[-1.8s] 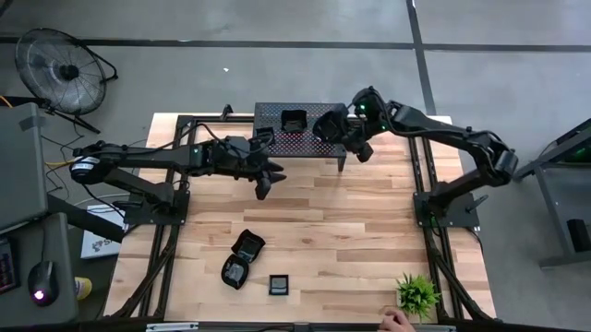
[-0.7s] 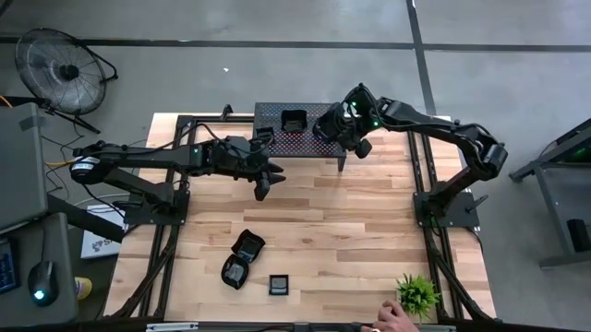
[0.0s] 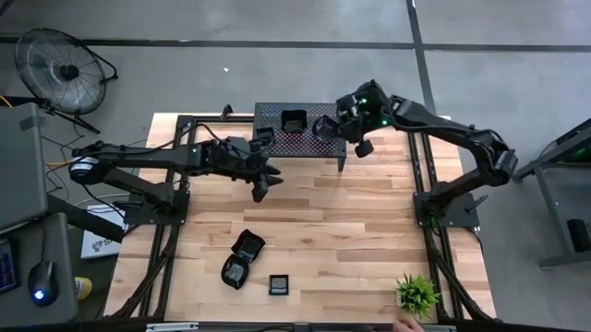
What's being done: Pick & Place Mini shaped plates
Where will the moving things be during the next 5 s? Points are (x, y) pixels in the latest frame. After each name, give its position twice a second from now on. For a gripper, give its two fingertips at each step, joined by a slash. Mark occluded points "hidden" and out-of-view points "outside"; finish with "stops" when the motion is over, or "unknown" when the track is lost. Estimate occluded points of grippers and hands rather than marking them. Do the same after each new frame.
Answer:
robot's left gripper: (281, 173)/(283, 180) (259, 184)/(261, 192) (234, 222)/(237, 230) (216, 255)/(219, 264) (217, 262)/(222, 270) (223, 257)/(229, 264) (220, 254)/(226, 261) (221, 257)/(228, 265) (223, 258)/(230, 266) (226, 262)/(229, 266) (227, 267)/(228, 267)
robot's right gripper: (331, 136)/(329, 132) (335, 143)/(334, 136) (340, 166)/(340, 159) (334, 192)/(334, 185) (333, 219)/(334, 213) (339, 233)/(341, 226) stops

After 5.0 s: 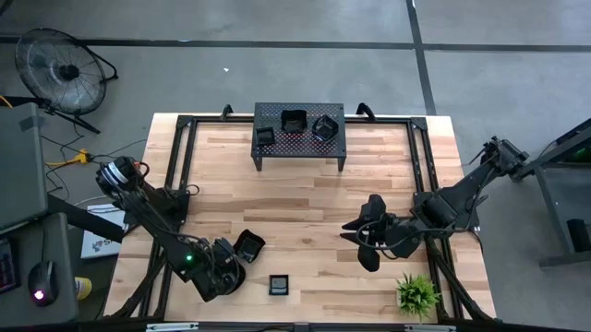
black rounded mini plate: (232, 277) (240, 283) (264, 258) (280, 237) (296, 215) (300, 211) stops
robot's left gripper: (227, 267)/(228, 267) (236, 273)/(236, 273) (258, 248)/(258, 248) (287, 213)/(287, 213) (291, 201)/(291, 201) (296, 198)/(296, 198) stops
robot's right gripper: (341, 236)/(343, 229) (341, 233)/(343, 227) (326, 239)/(328, 233) (311, 233)/(314, 227) (318, 227)/(322, 222) (311, 234)/(316, 229) (308, 232)/(313, 228) (309, 233)/(314, 228) (303, 232)/(309, 225) (301, 228)/(310, 219) (303, 224)/(310, 217)

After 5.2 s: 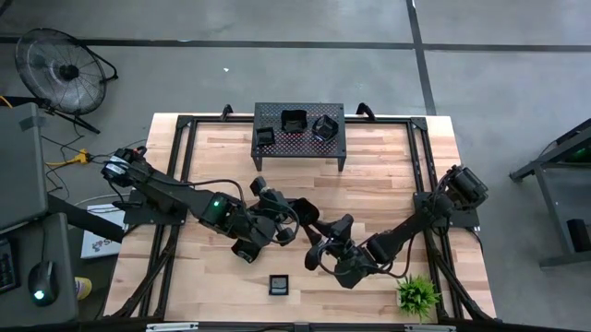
black rounded mini plate: (305, 211) (304, 212) (305, 213) (307, 213) (303, 221) (303, 219) (316, 183) (331, 138) (334, 112) (329, 114) (327, 118)
robot's left gripper: (297, 200)/(297, 200) (297, 200)/(297, 200) (299, 201)/(299, 202) (302, 202)/(302, 203) (304, 200)/(307, 213) (286, 180)/(292, 199) (265, 170)/(273, 189) (262, 163)/(271, 183) (260, 137)/(271, 154) (253, 113)/(264, 129) (251, 110)/(259, 126)
robot's right gripper: (303, 225)/(308, 220) (304, 223)/(306, 221) (305, 223)/(305, 223) (305, 223)/(305, 223) (305, 223)/(305, 223) (307, 220)/(307, 220) (322, 190)/(322, 190) (338, 152)/(338, 152) (340, 125)/(340, 125) (334, 127)/(334, 127) (332, 132)/(332, 132)

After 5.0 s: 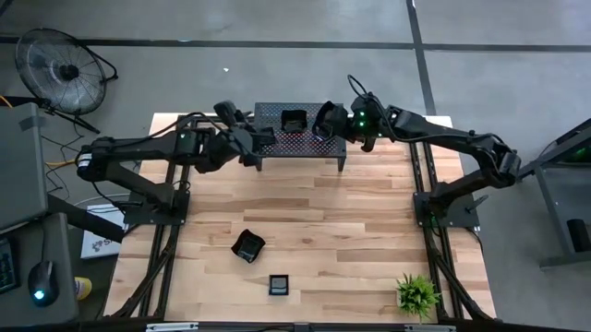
robot's left gripper: (251, 110)/(259, 126) (259, 123)/(262, 138) (261, 125)/(263, 140) (261, 125)/(263, 141) (257, 133)/(258, 150) (255, 157)/(252, 173) (239, 211)/(229, 225) (238, 244)/(227, 257) (241, 253)/(230, 266) (246, 248)/(235, 259) (249, 247)/(239, 259)
robot's right gripper: (332, 132)/(332, 132) (331, 138)/(332, 138) (332, 137)/(332, 137) (330, 134)/(333, 136) (332, 129)/(336, 131) (352, 122)/(356, 123) (359, 146)/(363, 144) (358, 161)/(361, 158) (358, 168)/(361, 164) stops

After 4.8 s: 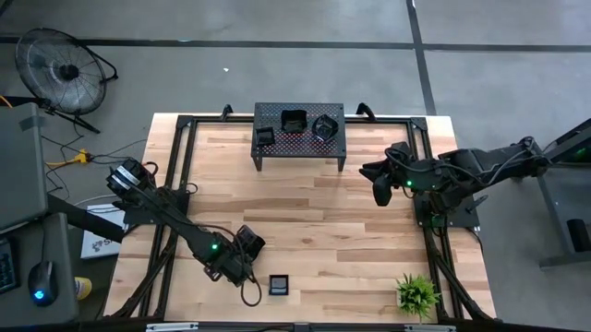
black squarish mini plate: (248, 245) (248, 245) (248, 245) (251, 248) (267, 241) (296, 203) (305, 146) (298, 111) (294, 107) (294, 115) (294, 119)
robot's left gripper: (246, 248)/(236, 259) (250, 248)/(240, 260) (247, 253)/(242, 258) (246, 258)/(246, 259) (256, 256)/(255, 256) (291, 217)/(291, 217) (302, 156)/(301, 156) (297, 114)/(297, 114) (295, 114)/(295, 114) (294, 120)/(294, 120) (295, 124)/(295, 125)
robot's right gripper: (359, 171)/(362, 167) (359, 171)/(362, 168) (359, 171)/(362, 168) (361, 172)/(364, 168) (362, 172)/(364, 168) (362, 172)/(364, 168) (362, 171)/(365, 167) (362, 169)/(365, 165) (364, 162)/(368, 159) stops

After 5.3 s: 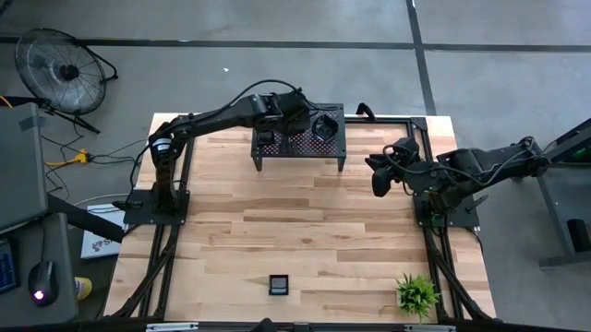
robot's left gripper: (296, 125)/(296, 126) (295, 125)/(295, 126) (294, 127)/(294, 127) (294, 122)/(295, 130) (280, 141)/(279, 150) (275, 206)/(273, 216) (268, 251)/(267, 261) (269, 258)/(268, 268) (269, 261)/(267, 270) (276, 282)/(273, 291) (273, 289)/(270, 298)
robot's right gripper: (365, 160)/(369, 157) (365, 160)/(369, 157) (365, 160)/(369, 157) (365, 161)/(369, 157) (364, 164)/(368, 160) (364, 165)/(368, 162) (362, 179)/(364, 174) (362, 201)/(362, 197) (375, 189)/(375, 184) stops

